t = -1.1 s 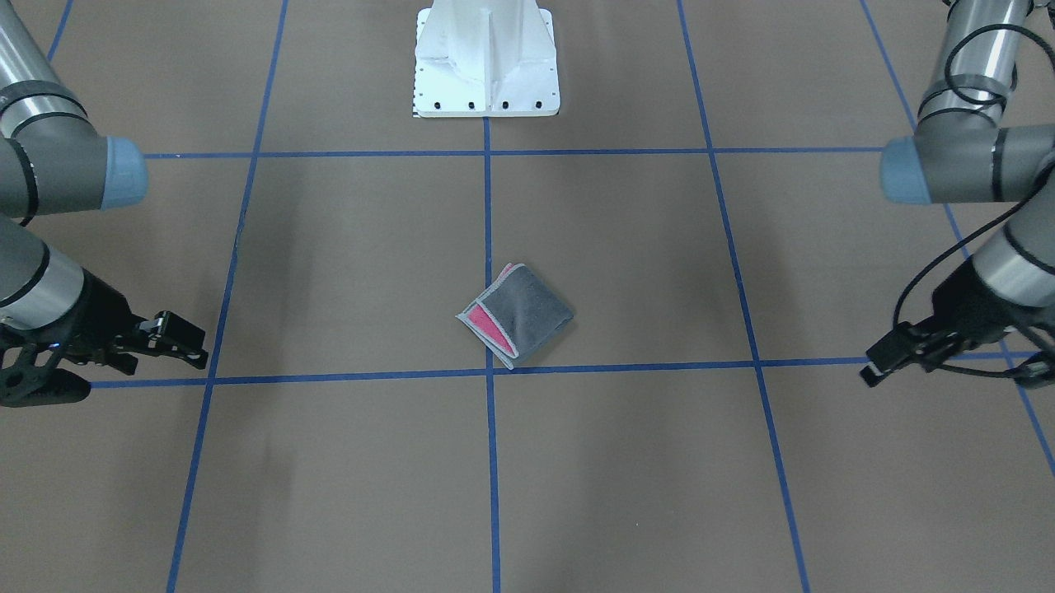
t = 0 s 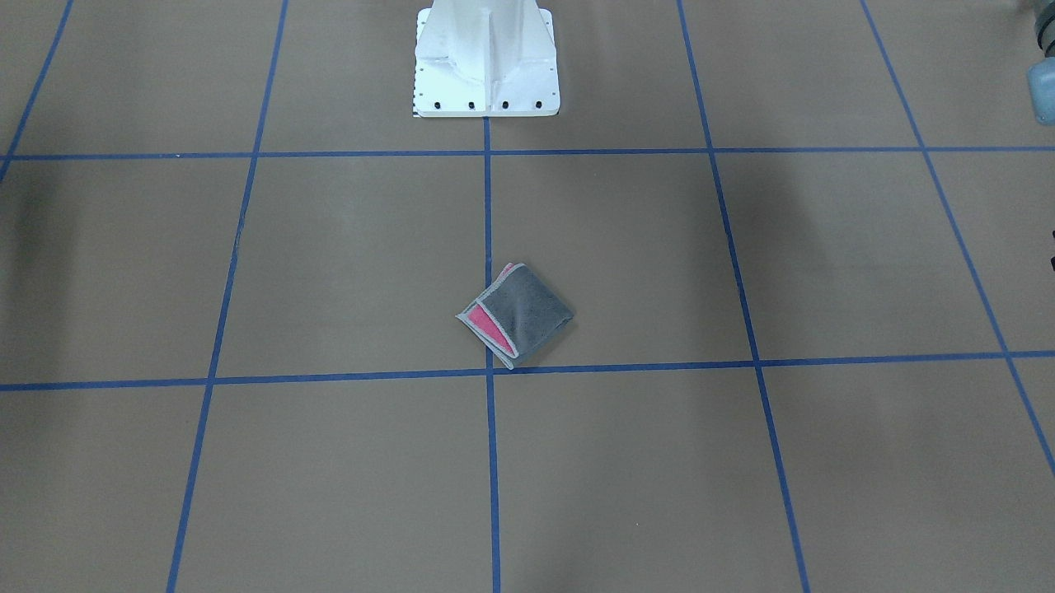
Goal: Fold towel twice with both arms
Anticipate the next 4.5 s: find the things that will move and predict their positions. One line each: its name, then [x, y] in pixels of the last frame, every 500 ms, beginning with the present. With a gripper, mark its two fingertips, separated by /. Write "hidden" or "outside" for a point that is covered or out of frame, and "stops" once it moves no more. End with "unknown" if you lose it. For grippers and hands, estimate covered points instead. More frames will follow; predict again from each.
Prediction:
robot's left gripper: outside outside outside outside/[1053, 184] outside outside stops

